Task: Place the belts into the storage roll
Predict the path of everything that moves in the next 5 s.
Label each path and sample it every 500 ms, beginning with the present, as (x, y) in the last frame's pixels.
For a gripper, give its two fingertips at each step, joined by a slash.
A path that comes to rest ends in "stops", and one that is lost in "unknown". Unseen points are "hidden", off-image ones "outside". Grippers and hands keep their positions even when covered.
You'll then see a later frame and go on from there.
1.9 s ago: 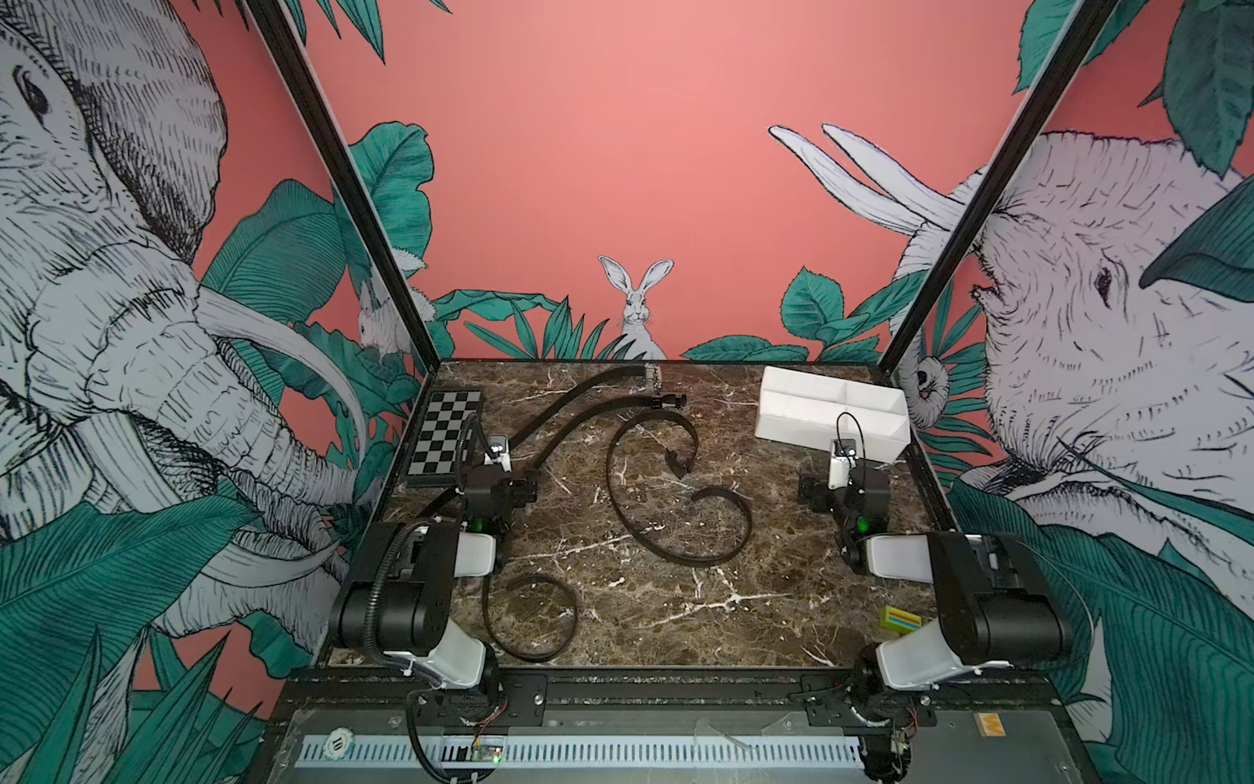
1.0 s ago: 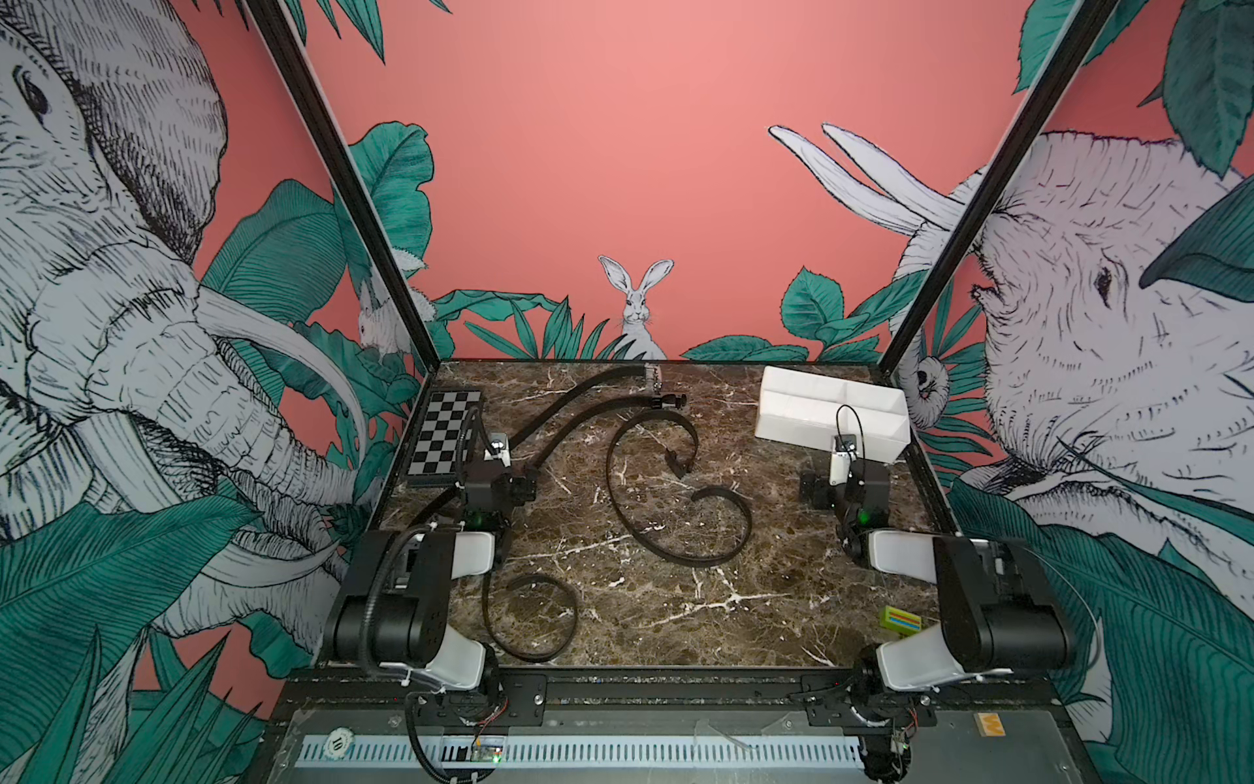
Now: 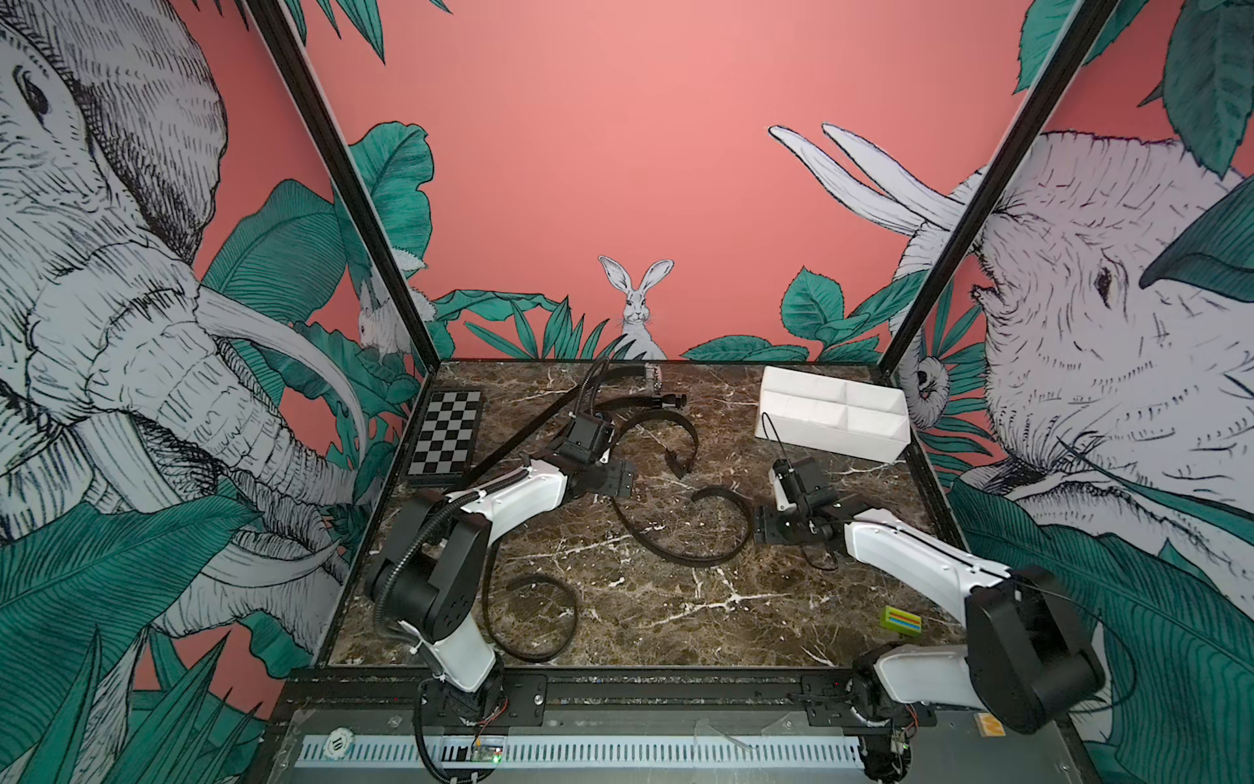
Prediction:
black belt with dark buckle: (672, 488) (671, 491) (669, 500) (665, 507) (663, 512) (664, 512) (666, 512) (672, 514) (680, 518) (689, 522) (690, 522)
left gripper: (602, 474)/(609, 492) (607, 486)/(618, 496) (608, 491)/(620, 498) (610, 495)/(622, 500) (617, 501)/(628, 505) (629, 512)/(640, 518) (641, 523)/(652, 531) (643, 522)/(655, 530) (641, 515)/(652, 523) (639, 508)/(649, 516) (637, 504)/(647, 512)
right gripper: (766, 533)/(772, 515) (743, 549)/(748, 536) (727, 570)/(734, 559) (717, 570)/(725, 559) (712, 552)/(720, 541) (714, 518)/(722, 504) (716, 484)/(724, 467) (735, 490)/(743, 473) (763, 516)/(771, 499) (790, 542)/(798, 526) (756, 501)/(767, 488)

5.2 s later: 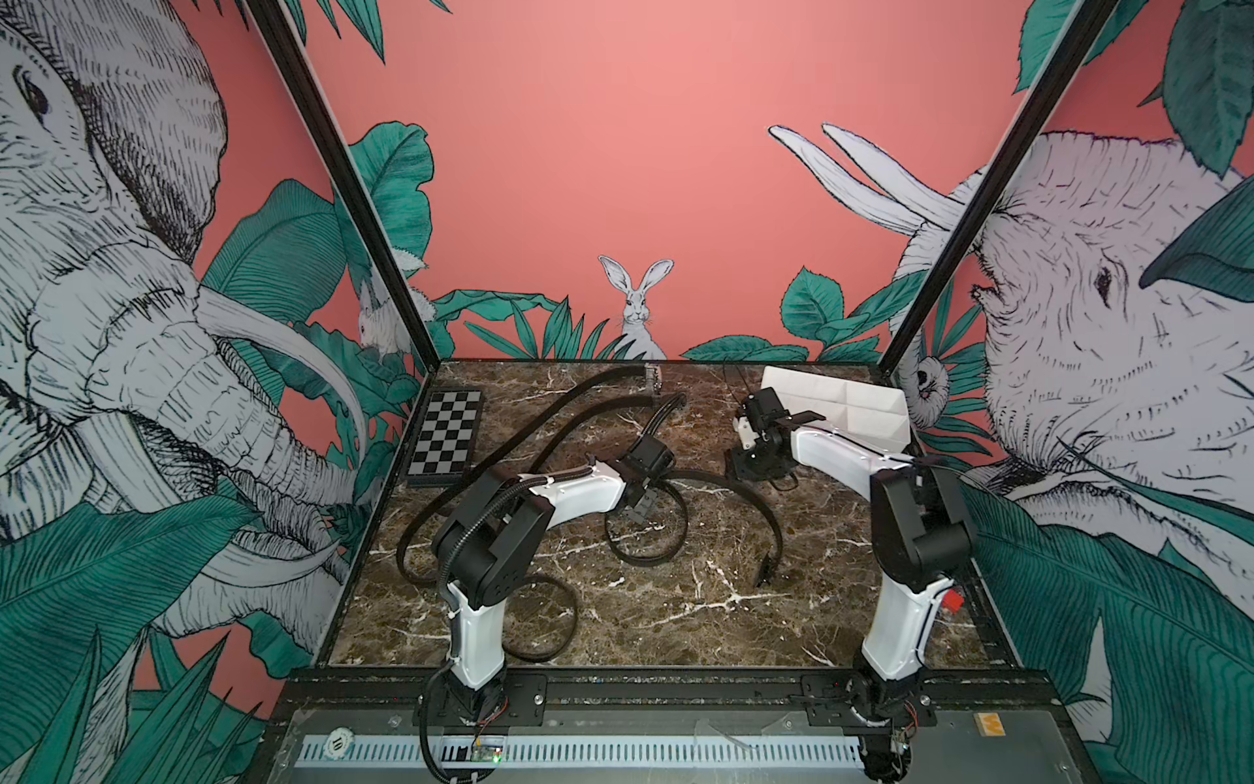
left gripper: (637, 504)/(647, 512) (637, 494)/(647, 502) (629, 488)/(639, 496) (629, 485)/(638, 493) (626, 471)/(636, 479) (621, 466)/(631, 472) (619, 465)/(629, 470) (615, 465)/(627, 473) (609, 466)/(624, 476) (628, 472)/(644, 482) (653, 479)/(671, 489)
right gripper: (735, 476)/(747, 465) (737, 484)/(749, 472) (733, 482)/(745, 469) (706, 478)/(717, 469) (743, 490)/(753, 482) (764, 508)/(772, 500) (776, 517)/(782, 510) stops

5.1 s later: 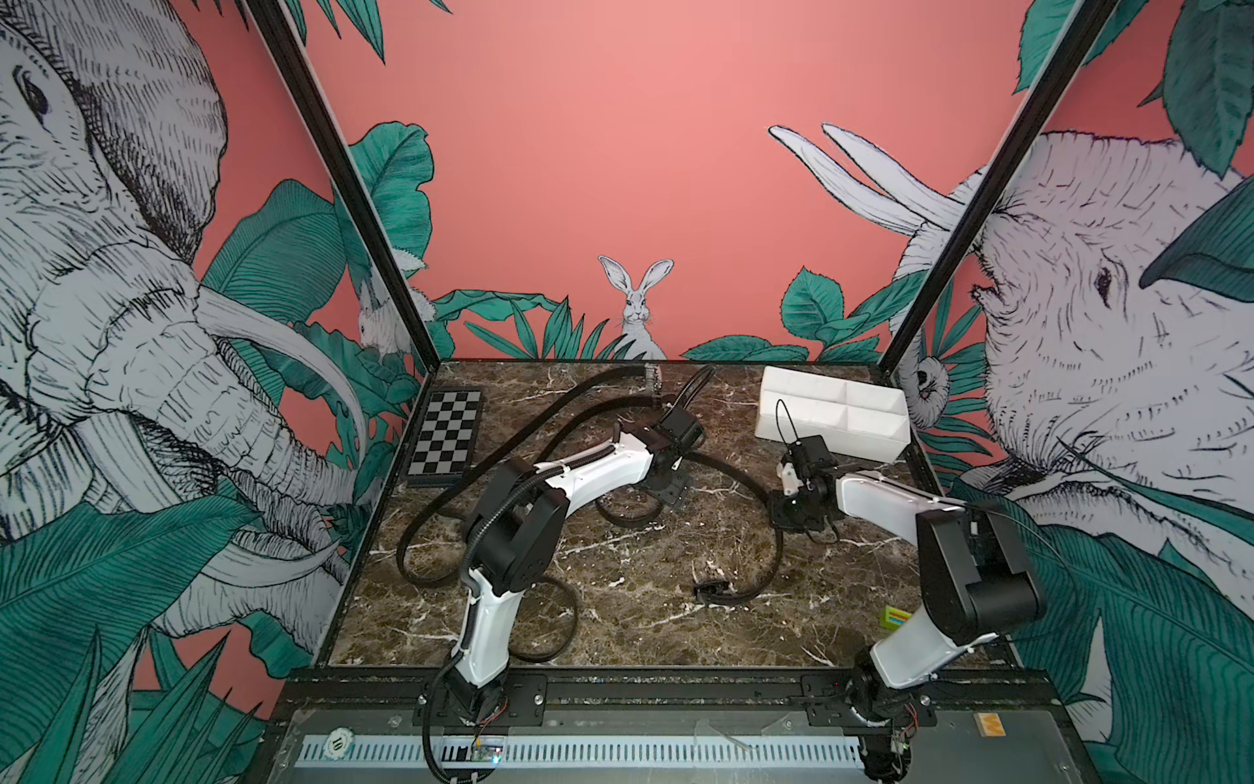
black belt with dark buckle: (692, 517) (675, 517) (645, 514) (652, 515) (668, 523) (672, 525) (672, 525) (672, 527) (672, 532) (683, 510) (692, 491)
left gripper: (656, 480)/(674, 490) (656, 476)/(672, 484) (651, 451)/(664, 455) (661, 457)/(675, 461) (685, 474)/(699, 477) (683, 503)/(697, 510) (675, 536)/(691, 546) (692, 555)/(707, 564) (678, 547)/(688, 554) (667, 485)/(676, 487) (679, 467)/(689, 469)
right gripper: (776, 521)/(782, 514) (744, 524)/(750, 516) (684, 529)/(690, 519) (711, 514)/(719, 501) (726, 526)/(734, 512) (732, 506)/(739, 492) (730, 481)/(736, 468) (728, 487)/(736, 478) (737, 500)/(745, 490) (752, 526)/(760, 516) (750, 527)/(758, 517)

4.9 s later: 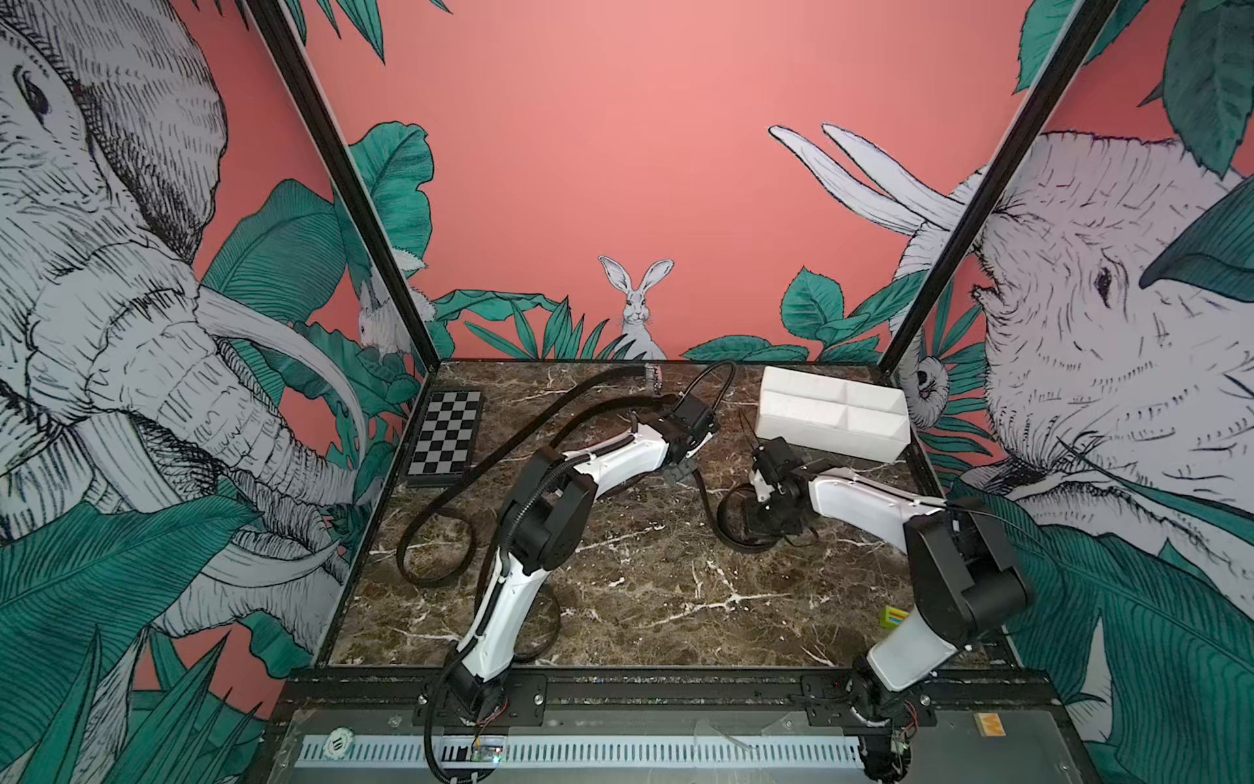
black belt with dark buckle: (694, 490) (682, 494) (672, 515) (672, 515) (703, 503) (699, 514) (697, 516) (692, 517) (686, 518) stops
left gripper: (682, 465)/(692, 466) (658, 484)/(668, 488) (613, 521)/(623, 525) (604, 512)/(613, 517) (659, 467)/(669, 469) (654, 492)/(666, 494) (660, 525)/(672, 530) (652, 536)/(664, 542) (642, 546)/(654, 552) (632, 550)/(643, 556) (626, 545)/(638, 551)
right gripper: (750, 527)/(758, 517) (749, 525)/(756, 515) (745, 527)/(752, 517) (745, 531)/(752, 521) (733, 543)/(741, 533) (731, 546)/(739, 535) (743, 526)/(751, 512) (727, 491)/(736, 478) (703, 465)/(713, 452) (679, 456)/(689, 445) (682, 459)/(692, 449)

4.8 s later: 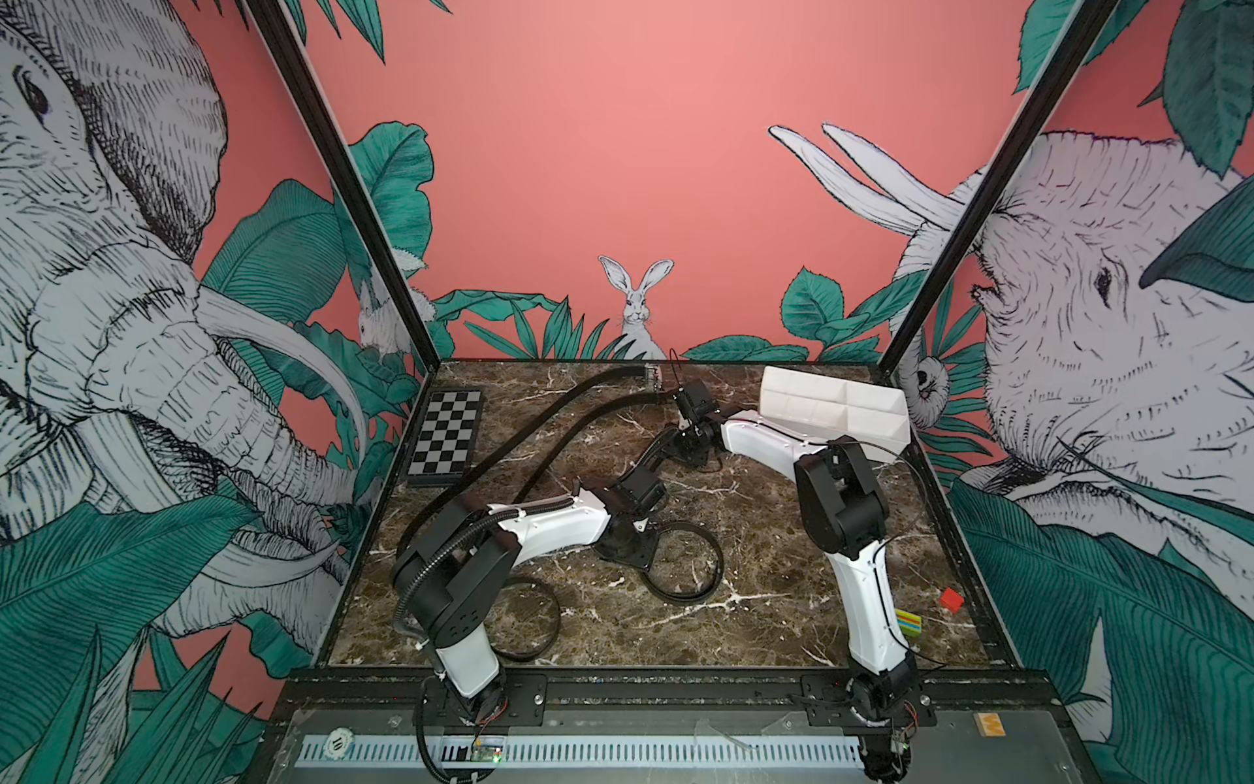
left gripper: (627, 549)/(639, 555) (625, 540)/(637, 546) (623, 532)/(635, 538) (621, 523)/(633, 529) (621, 522)/(633, 528) (619, 516)/(630, 522) (616, 503)/(627, 508) (610, 490)/(622, 496) stops
right gripper: (674, 455)/(684, 445) (694, 465)/(704, 456) (713, 476)/(724, 467) (733, 486)/(745, 478) (714, 490)/(725, 482) (713, 504)/(722, 496) (741, 510)/(750, 502) (761, 511)/(770, 503) (749, 499)/(760, 491) (708, 469)/(719, 461) (690, 464)/(700, 456)

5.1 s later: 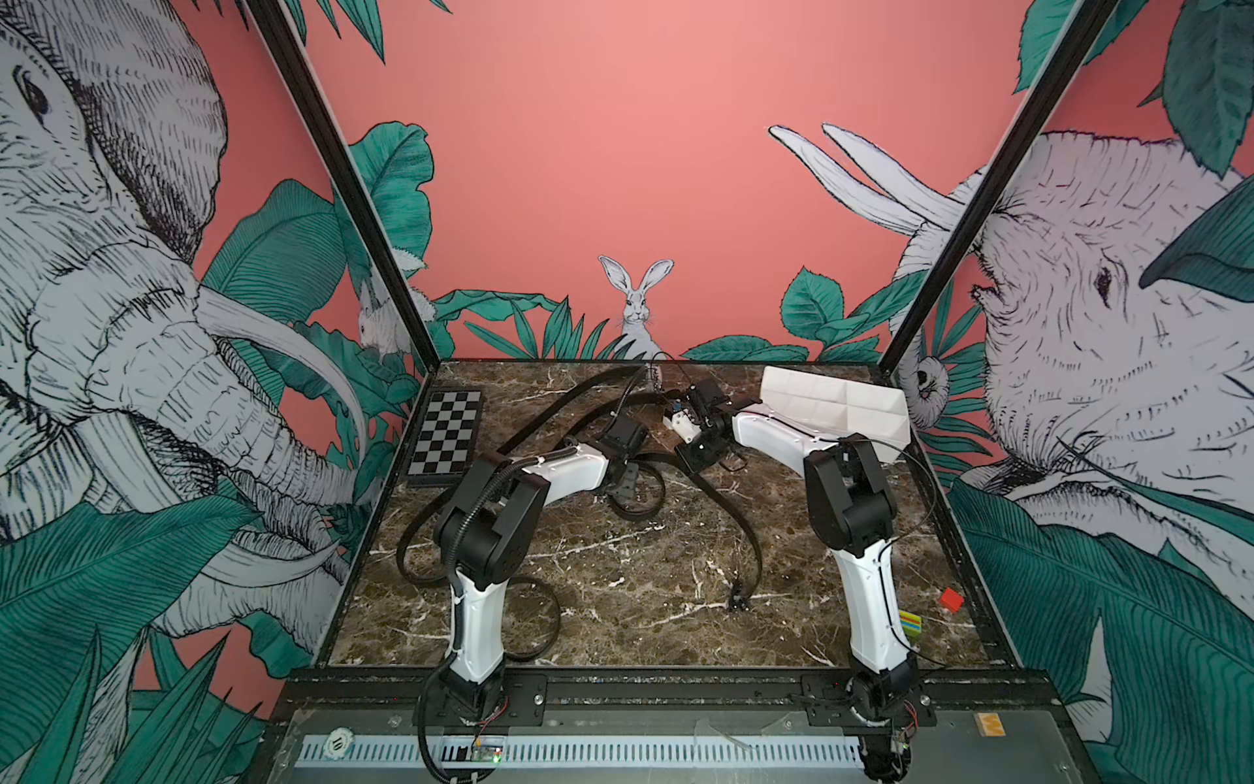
left gripper: (615, 482)/(627, 488) (619, 482)/(631, 488) (621, 480)/(633, 486) (621, 478)/(633, 484) (624, 466)/(636, 472) (637, 459)/(649, 465) (656, 457)/(668, 463) (660, 459)/(672, 465) (660, 459)/(672, 465) (672, 464)/(684, 470) (684, 470)/(696, 476)
right gripper: (688, 465)/(698, 457) (705, 474)/(715, 466) (729, 472)/(739, 465) (731, 480)/(741, 472) (713, 498)/(721, 489) (687, 513)/(694, 503) (656, 525)/(662, 515) (717, 465)/(725, 451) (713, 449)/(725, 439) (723, 457)/(734, 447) (733, 466)/(743, 456)

